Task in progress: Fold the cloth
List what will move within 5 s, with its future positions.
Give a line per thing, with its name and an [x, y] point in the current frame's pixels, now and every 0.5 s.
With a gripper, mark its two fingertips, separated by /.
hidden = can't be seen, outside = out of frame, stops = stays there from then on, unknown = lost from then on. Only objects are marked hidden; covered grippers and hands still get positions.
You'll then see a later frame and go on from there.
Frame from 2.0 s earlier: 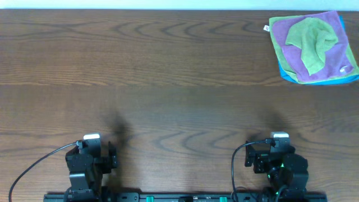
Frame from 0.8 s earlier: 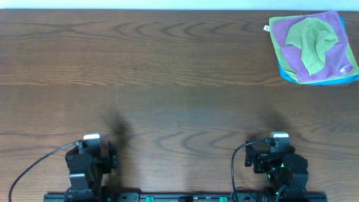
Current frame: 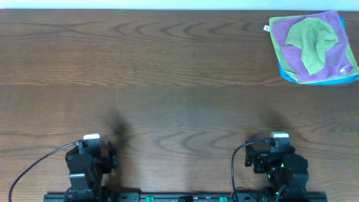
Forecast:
small green cloth: [312, 42] [312, 42] [312, 42] [312, 42] [312, 42] [312, 42] [312, 42] [312, 42] [311, 42] [305, 42] [300, 43]
robot's right gripper: [247, 143]/[275, 141] [247, 142]/[275, 141] [266, 125]/[295, 133] [279, 86]/[309, 95] [300, 57]/[329, 68] [321, 47]/[348, 61] [309, 48]/[330, 60] [309, 48]/[327, 57] [317, 49]/[323, 51] [314, 54]/[314, 54] [274, 45]/[274, 45]

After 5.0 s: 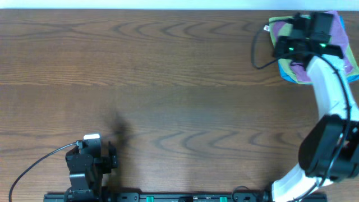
small green cloth: [300, 43] [220, 67] [180, 83] stops
robot's left gripper: [80, 146]/[109, 144] [80, 146]/[109, 144] [80, 146]/[109, 144] [88, 142]/[117, 142] [101, 124]/[128, 127] [132, 101]/[151, 96] [143, 111]/[156, 98] [151, 110]/[164, 96] [155, 109]/[168, 96] [161, 105]/[166, 102] [158, 102]/[159, 102]
robot's right gripper: [274, 45]/[274, 45] [205, 56]/[212, 53] [174, 90]/[196, 78] [197, 87]/[219, 80] [203, 81]/[224, 76] [204, 81]/[225, 76] [206, 80]/[229, 76] [206, 80]/[229, 76] [206, 81]/[229, 77] [207, 83]/[229, 79] [207, 85]/[230, 82]

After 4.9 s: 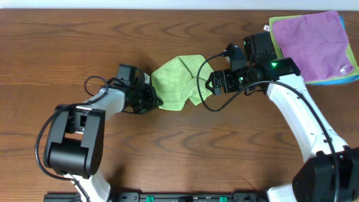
small green cloth: [181, 82] [171, 85] [164, 90] [164, 90] [164, 90] [163, 91] [163, 93] [163, 96] [163, 98] [163, 100] [163, 102]
robot's left gripper: [162, 104]/[162, 103] [133, 86]/[133, 85] [127, 91]/[127, 90] [125, 93]/[125, 93] [125, 93]/[125, 93] [125, 93]/[125, 93] [122, 93]/[123, 93] [120, 93]/[120, 93] stops
robot's right gripper: [207, 85]/[230, 81] [207, 99]/[229, 96] [195, 106]/[215, 104] [170, 103]/[187, 98] [166, 110]/[181, 106] [164, 113]/[168, 111] [173, 130]/[173, 130] [178, 134]/[190, 132] [170, 117]/[172, 116] [166, 122]/[166, 122] [166, 145]/[166, 145]

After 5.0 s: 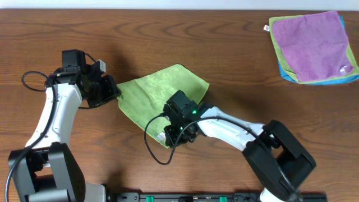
small green cloth: [163, 102] [163, 102] [163, 102] [163, 102] [163, 102] [163, 101] [164, 101] [164, 101] [165, 100] [166, 100] [169, 84]
robot's left gripper: [119, 93]/[120, 93] [119, 92]/[120, 92] [119, 94]/[120, 93] [120, 93]/[121, 93] [121, 93]/[122, 93] [123, 94]/[123, 94] [123, 96]/[123, 96] [123, 97]/[123, 97] [123, 97]/[123, 97] [124, 105]/[124, 104] [125, 77]/[125, 77]
robot's right gripper: [166, 145]/[166, 145] [166, 140]/[177, 138] [169, 147]/[181, 147] [172, 146]/[181, 151] [169, 145]/[177, 152] [163, 142]/[170, 149] [162, 141]/[167, 146] [162, 141]/[167, 146] [167, 145]/[167, 145] [173, 140]/[173, 140] [200, 100]/[200, 100]

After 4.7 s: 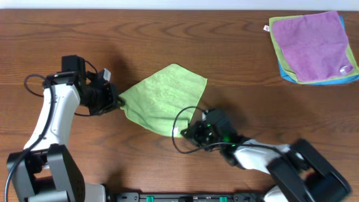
small green cloth: [166, 99] [170, 73] [173, 48] [176, 34] [182, 56] [182, 71] [183, 86] [183, 97] [183, 90] [183, 83] [182, 79]
robot's left gripper: [124, 103]/[124, 103] [129, 59]/[130, 58] [135, 32]/[135, 31] [138, 13]/[138, 13] [143, 62]/[143, 61] [143, 78]/[144, 78] [146, 113]/[146, 112] [146, 126]/[147, 126] [147, 119]/[147, 119] [147, 83]/[148, 83] [148, 71]/[149, 71]
robot's right gripper: [181, 133]/[181, 133] [207, 80]/[207, 80] [216, 38]/[216, 38] [226, 20]/[226, 20] [227, 60]/[227, 60] [228, 77]/[228, 77] [227, 109]/[227, 109] [226, 126]/[226, 126] [226, 118]/[226, 118] [225, 88]/[225, 88] [224, 79]/[224, 79]

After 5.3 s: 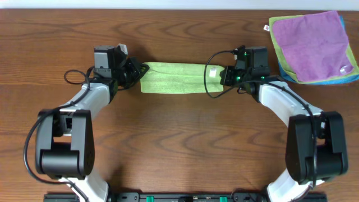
robot's left gripper: [147, 67]/[147, 67] [149, 71]/[149, 71] [150, 71]/[150, 70] [137, 72]/[151, 60] [141, 56]/[144, 53] [159, 61]/[160, 61] [159, 75]/[159, 74] [156, 76]/[156, 75] stops
robot's right gripper: [222, 74]/[222, 74] [223, 75]/[223, 75] [224, 70]/[224, 70] [225, 70]/[234, 72] [232, 71]/[242, 74] [229, 74]/[239, 79] [228, 76]/[238, 82] [223, 73]/[232, 79] [219, 73]/[227, 79] [212, 72]/[216, 75] [213, 72]/[213, 72]

